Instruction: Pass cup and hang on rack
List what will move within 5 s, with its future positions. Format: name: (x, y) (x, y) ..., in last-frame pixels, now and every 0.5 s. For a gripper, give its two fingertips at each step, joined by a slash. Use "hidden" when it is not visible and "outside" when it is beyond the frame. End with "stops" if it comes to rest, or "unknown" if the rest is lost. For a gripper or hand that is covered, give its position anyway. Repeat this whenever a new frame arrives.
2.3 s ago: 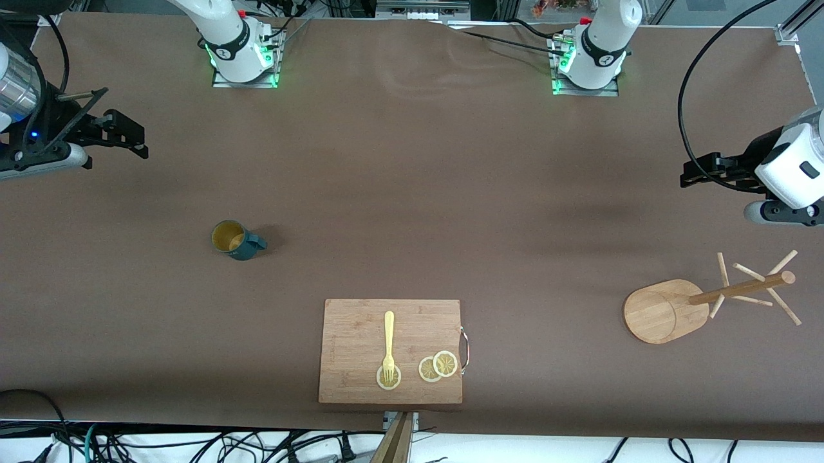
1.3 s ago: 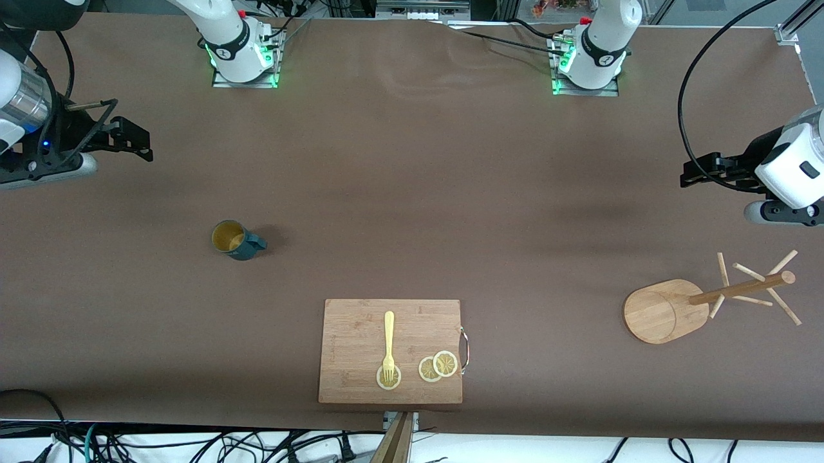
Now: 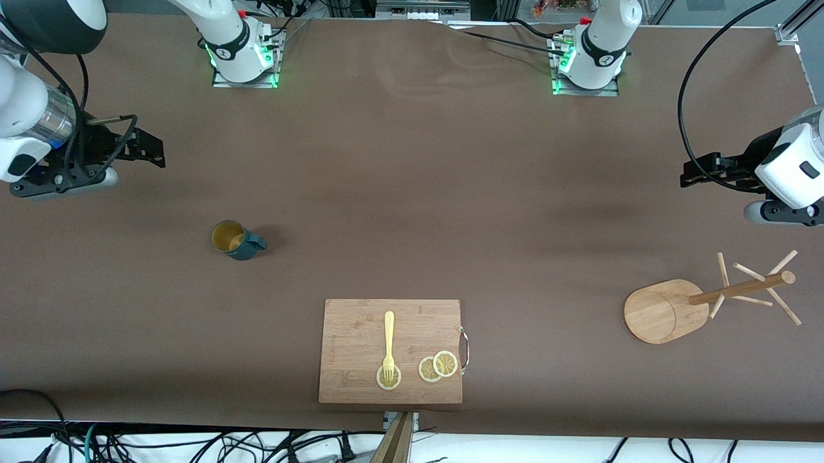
teal mug with yellow interior: (236, 240) (236, 240) (236, 240) (236, 240) (236, 240) (236, 240) (236, 240) (236, 236) (259, 232) (338, 219) (423, 201)
robot's left gripper: (684, 181)/(734, 184) (684, 181)/(734, 184) (686, 181)/(736, 184) (687, 182)/(738, 184) (681, 188)/(730, 191) (683, 189)/(733, 191) (686, 189)/(736, 191) (687, 189)/(737, 191) (698, 190)/(750, 192) (693, 194)/(744, 196) (693, 195)/(744, 197)
robot's right gripper: (113, 173)/(161, 164) (135, 190)/(180, 182) (175, 210)/(213, 204) (188, 224)/(224, 219) (188, 235)/(224, 231) (190, 236)/(225, 232) (195, 236)/(227, 232) (212, 236)/(216, 235) (232, 232)/(234, 232) (309, 221)/(311, 221) (409, 194)/(410, 194)

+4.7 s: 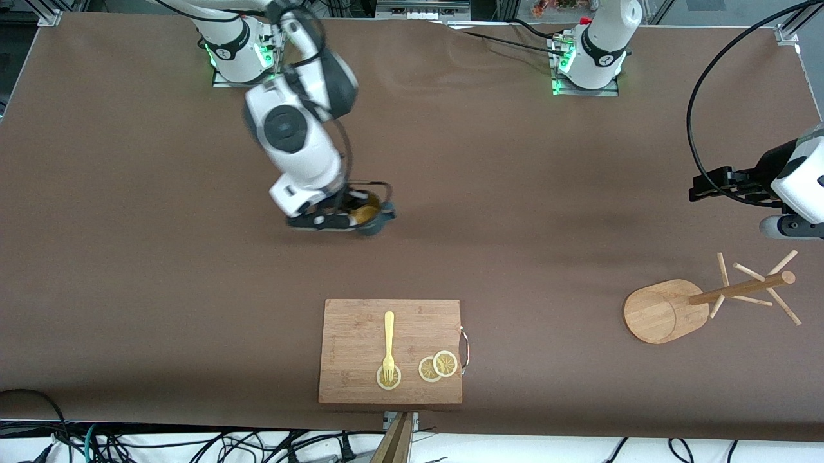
teal mug with yellow interior: (368, 213) (450, 195) (476, 190) stops
robot's left gripper: (692, 195)/(743, 197) (692, 196)/(743, 198) (688, 198)/(738, 200) (677, 201)/(725, 205) (644, 202)/(683, 218) (631, 186)/(661, 216) (608, 182)/(624, 217) (576, 178)/(583, 215) (540, 174)/(543, 209) (514, 174)/(517, 207) (502, 172)/(504, 203)
robot's right gripper: (346, 210)/(348, 210) (431, 189)/(433, 189) (459, 184)/(461, 184) (459, 185)/(462, 185) (447, 188)/(473, 190) (404, 196)/(443, 203) (309, 192)/(355, 198) (200, 167)/(249, 166) (123, 149)/(171, 146) (118, 150)/(166, 147) (111, 152)/(161, 148)

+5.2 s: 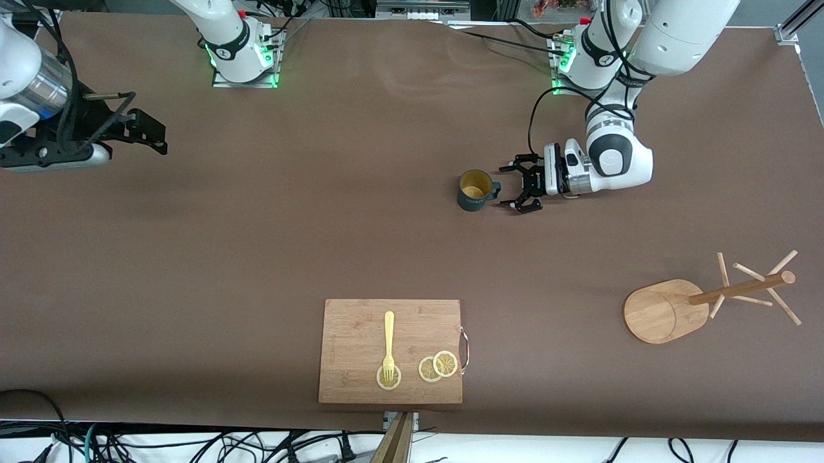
teal mug with yellow interior: (476, 190) (476, 190) (476, 190) (476, 192) (494, 204) (537, 211) (592, 212) (647, 212) (682, 221) (703, 234) (719, 247)
robot's left gripper: (499, 173)/(501, 203) (491, 174)/(494, 205) (488, 183)/(489, 198) (488, 188)/(489, 195) (501, 198)/(503, 205) (541, 195)/(543, 202) (604, 191)/(605, 197) (649, 188)/(647, 191) (695, 197)/(691, 198) (713, 219)/(707, 220) (733, 220)/(726, 221)
robot's right gripper: (113, 155)/(163, 151) (133, 165)/(183, 159) (143, 170)/(193, 163) stops

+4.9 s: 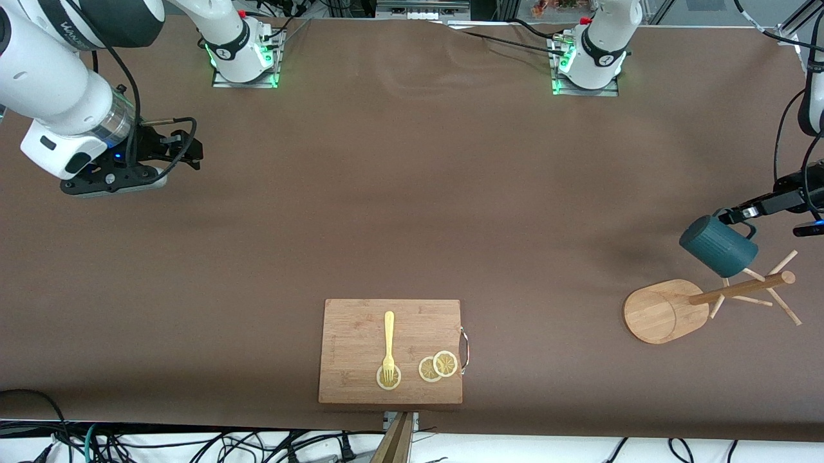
teal mug with yellow interior: (718, 244) (722, 253) (731, 258) (741, 263) (733, 270) stops
robot's left gripper: (728, 219)/(721, 220) (732, 229)/(725, 230) (740, 235)/(733, 236) (749, 237)/(741, 238) (755, 240)/(739, 242) (786, 228)/(755, 235) (783, 196)/(768, 205) (737, 185)/(757, 198) (699, 192)/(744, 199) (709, 162)/(762, 165) (689, 153)/(740, 159)
robot's right gripper: (145, 173)/(195, 166) (145, 173)/(195, 166) (145, 173)/(195, 166) (145, 173)/(195, 166) (146, 173)/(195, 166) (146, 173)/(196, 166) (146, 173)/(196, 166) (146, 173)/(196, 166) (142, 167)/(191, 161) (115, 149)/(164, 146) (117, 152)/(165, 149)

